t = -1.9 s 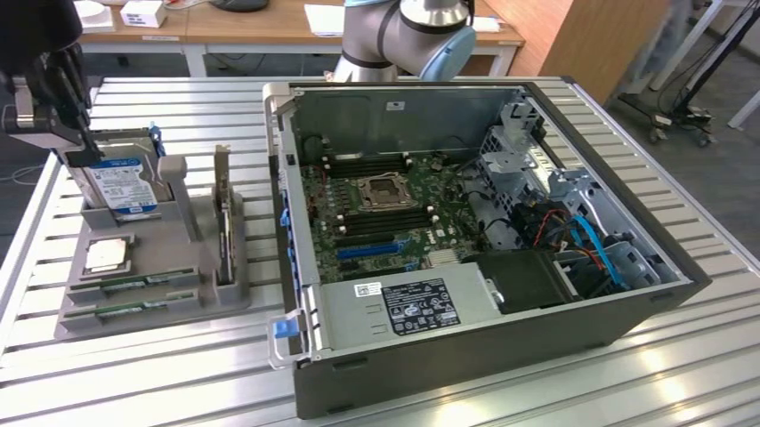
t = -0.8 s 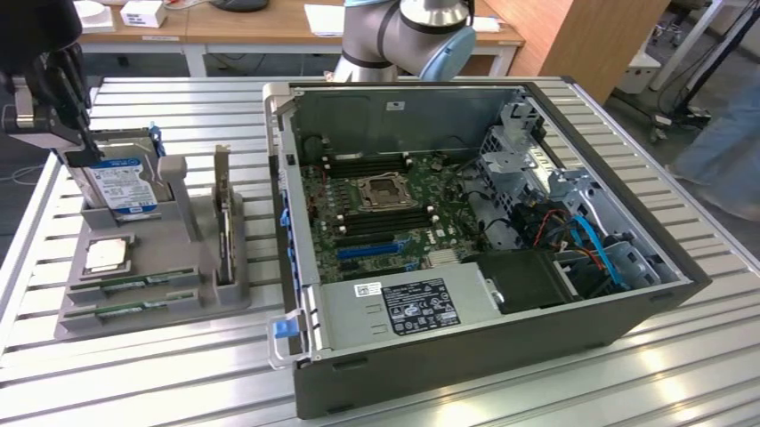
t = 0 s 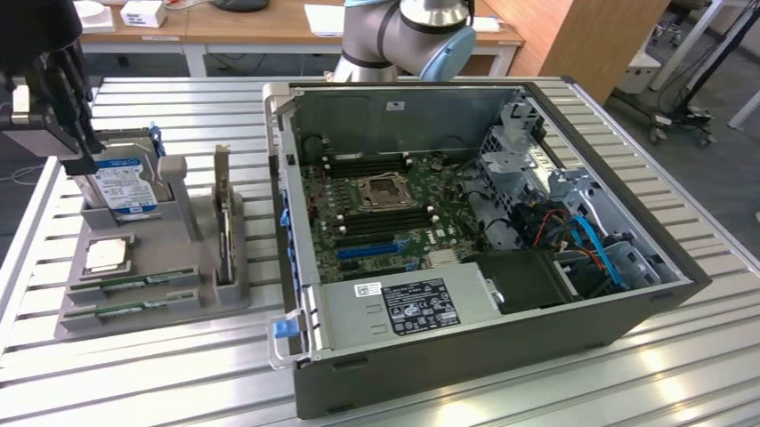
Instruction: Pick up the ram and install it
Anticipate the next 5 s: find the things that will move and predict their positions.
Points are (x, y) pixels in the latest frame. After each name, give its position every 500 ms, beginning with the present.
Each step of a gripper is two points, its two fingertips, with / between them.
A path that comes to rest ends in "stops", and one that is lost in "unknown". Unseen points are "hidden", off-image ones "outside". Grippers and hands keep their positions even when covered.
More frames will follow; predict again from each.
black two-finger robot gripper: (57, 154)/(82, 171) (57, 154)/(82, 171) (60, 162)/(85, 178) (65, 169)/(89, 184) (70, 177)/(94, 191) (75, 184)/(97, 197) (79, 191)/(100, 203) (82, 197)/(104, 208) (87, 202)/(106, 212) (90, 207)/(108, 216) (91, 209)/(109, 218)

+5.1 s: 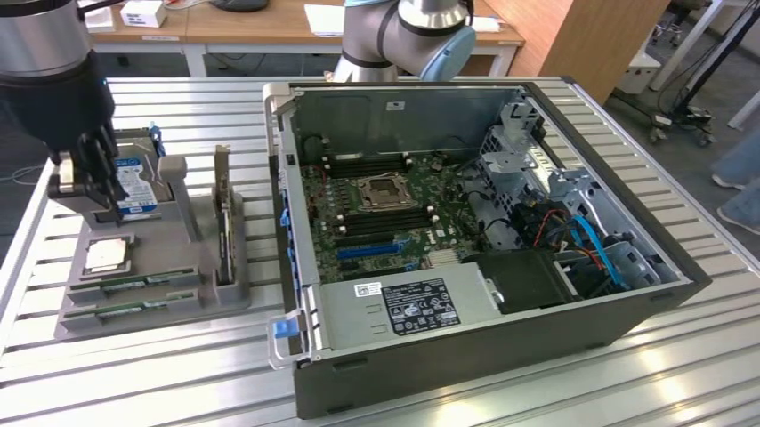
black two-finger robot gripper: (91, 210)/(109, 218) (92, 212)/(111, 220) (94, 215)/(113, 222) (95, 218)/(114, 225) (97, 221)/(115, 227) (99, 223)/(116, 229) (100, 224)/(116, 230) (98, 229)/(115, 234) (96, 235)/(114, 240) (93, 243)/(112, 246) (90, 250)/(111, 253)

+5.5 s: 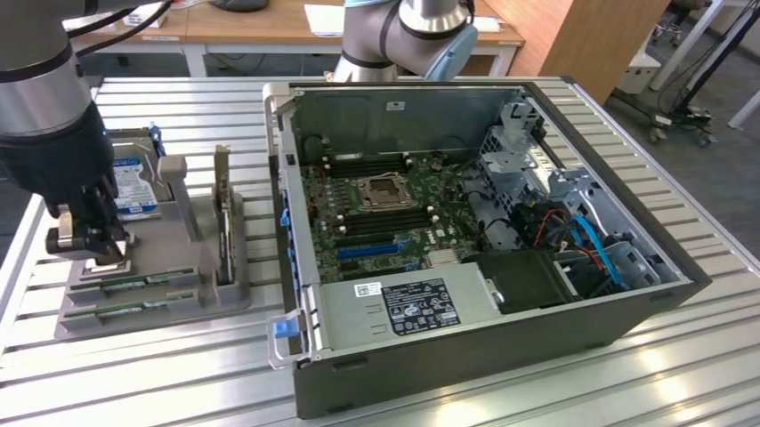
black two-finger robot gripper: (88, 257)/(109, 260) (88, 260)/(109, 262) (87, 263)/(109, 264) (87, 265)/(109, 267) (88, 269)/(110, 269) (90, 273)/(112, 272) (92, 276)/(113, 274) (92, 279)/(113, 276) (92, 282)/(112, 278) stops

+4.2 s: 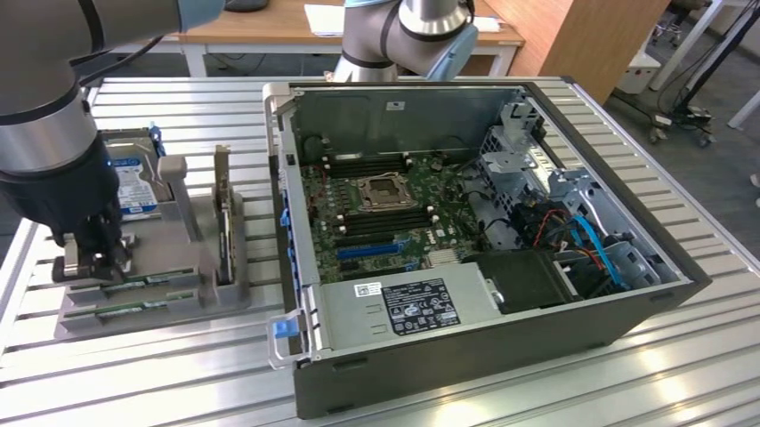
black two-finger robot gripper: (91, 283)/(112, 279) (92, 286)/(112, 281) (93, 288)/(112, 283) (93, 289)/(113, 285) (95, 292)/(114, 288) (97, 295)/(115, 291) (98, 297)/(116, 292) (99, 299)/(116, 293) stops

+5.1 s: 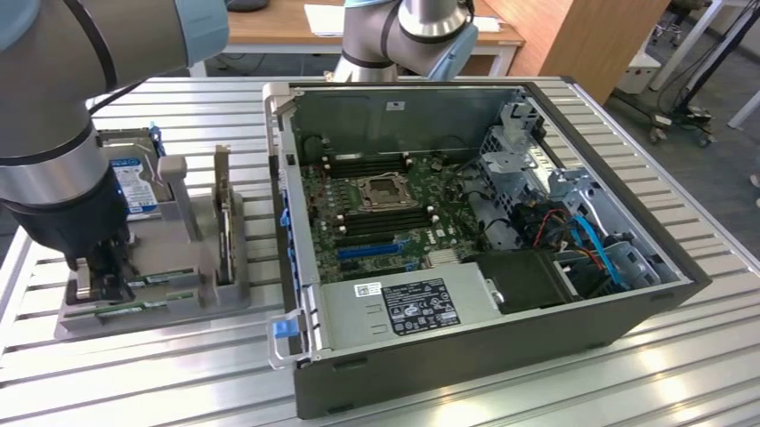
black two-finger robot gripper: (102, 304)/(120, 298) (102, 305)/(120, 299) (102, 305)/(120, 299) (102, 306)/(120, 300) (104, 308)/(121, 302) (106, 311)/(123, 304) (108, 313)/(124, 305) stops

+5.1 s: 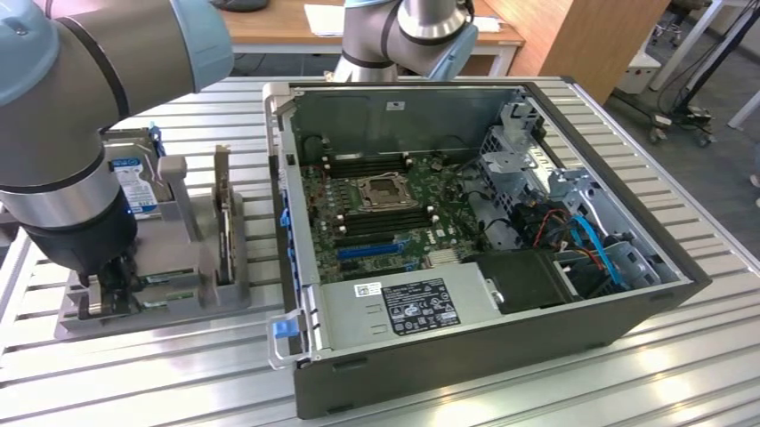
black two-finger robot gripper: (113, 317)/(127, 308) (120, 315)/(133, 307) (127, 314)/(139, 306) (132, 313)/(144, 305) (132, 314)/(144, 306) (132, 315)/(144, 306) (133, 316)/(145, 307) (134, 315)/(144, 307) (136, 311)/(141, 307) stops

